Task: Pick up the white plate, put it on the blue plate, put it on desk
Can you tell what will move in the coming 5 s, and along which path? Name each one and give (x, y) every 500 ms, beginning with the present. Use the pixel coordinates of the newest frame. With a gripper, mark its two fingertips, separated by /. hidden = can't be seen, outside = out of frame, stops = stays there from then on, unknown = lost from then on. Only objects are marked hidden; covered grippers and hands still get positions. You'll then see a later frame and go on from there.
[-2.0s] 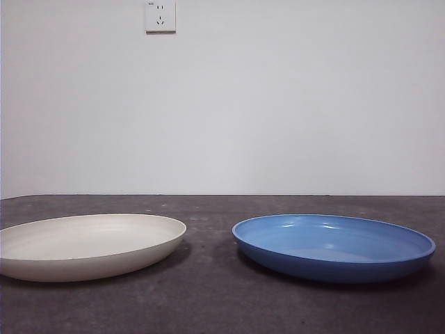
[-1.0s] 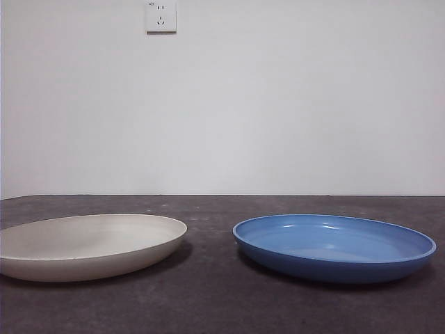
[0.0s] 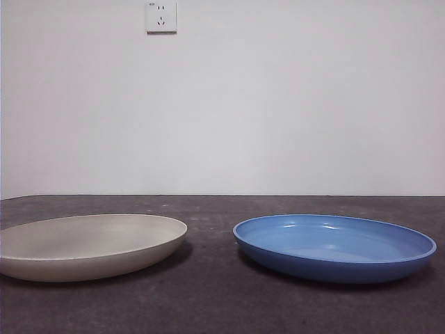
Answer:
white plate: (86, 247) (86, 247) (86, 247) (86, 247) (86, 247) (86, 247) (86, 247) (89, 246) (96, 233) (132, 187) (234, 154)
left gripper: outside outside outside (53, 111)/(0, 142) (65, 175)/(0, 207) (66, 198)/(0, 230) (66, 206)/(0, 236) (38, 228)/(5, 232) (20, 234)/(11, 235) (59, 175)/(48, 176) (154, 143)/(144, 144)

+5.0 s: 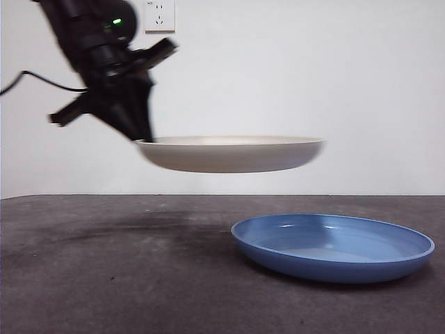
white plate: (230, 153) (320, 182) (345, 208) (340, 216) (340, 227) (330, 234) stops
left gripper: (151, 141)/(140, 143) (229, 171)/(219, 174) (254, 195)/(245, 201) (250, 200)/(241, 203) (258, 204)/(241, 207) (275, 187)/(232, 208) (271, 142)/(213, 168) (253, 19)/(193, 61) outside outside outside

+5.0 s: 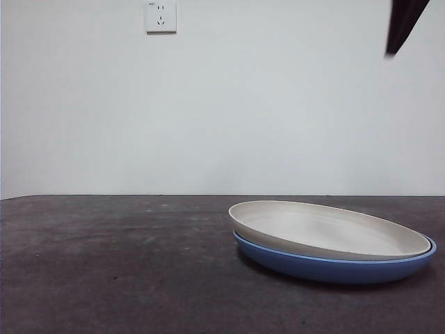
white plate: (329, 235) (329, 235) (329, 235) (326, 235) (316, 229) (304, 211) (263, 195) (223, 219) (212, 231) stops
blue plate: (334, 248) (334, 248) (334, 248) (331, 249) (321, 243) (308, 224) (265, 209) (226, 234) (215, 244) stops
right gripper: (389, 56)/(444, 85) (366, 170)/(438, 203) (354, 205)/(423, 237) (366, 224)/(415, 244) (386, 230)/(402, 232) (375, 214)/(389, 214) (336, 202)/(349, 201) (303, 226)/(314, 224) (293, 229)/(315, 232) (291, 184)/(358, 206) (348, 54)/(426, 81)

